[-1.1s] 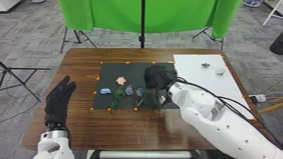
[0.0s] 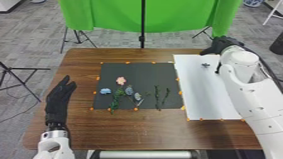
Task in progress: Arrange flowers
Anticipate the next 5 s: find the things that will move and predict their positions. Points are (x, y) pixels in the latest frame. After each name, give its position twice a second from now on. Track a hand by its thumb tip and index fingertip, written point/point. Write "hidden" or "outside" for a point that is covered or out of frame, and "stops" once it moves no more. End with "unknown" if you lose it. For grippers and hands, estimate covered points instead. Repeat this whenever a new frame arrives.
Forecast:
right hand: (201, 54)/(213, 42) (213, 72)/(219, 66) (198, 70)/(202, 65) (177, 64)/(180, 58) (164, 66)/(166, 61) (157, 75)/(159, 71) (156, 82)/(159, 78) (158, 86)/(163, 82) (171, 80)/(176, 76) (183, 74)/(190, 69) (195, 68)/(204, 62)

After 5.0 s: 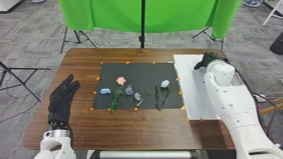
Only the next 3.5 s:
left hand: (78, 82)/(72, 76) (78, 82)/(72, 76) (78, 82)/(72, 76) (79, 82)/(73, 76) (79, 82)/(73, 75) (79, 82)/(73, 75) (81, 82)/(76, 75) (84, 82)/(79, 75)
right hand: (195, 68)/(204, 62) (207, 70)/(208, 67) (194, 74)/(196, 72) (178, 90)/(177, 87) (183, 89)/(176, 83) (187, 88)/(176, 80) (193, 83)/(188, 73) (199, 78)/(201, 65)

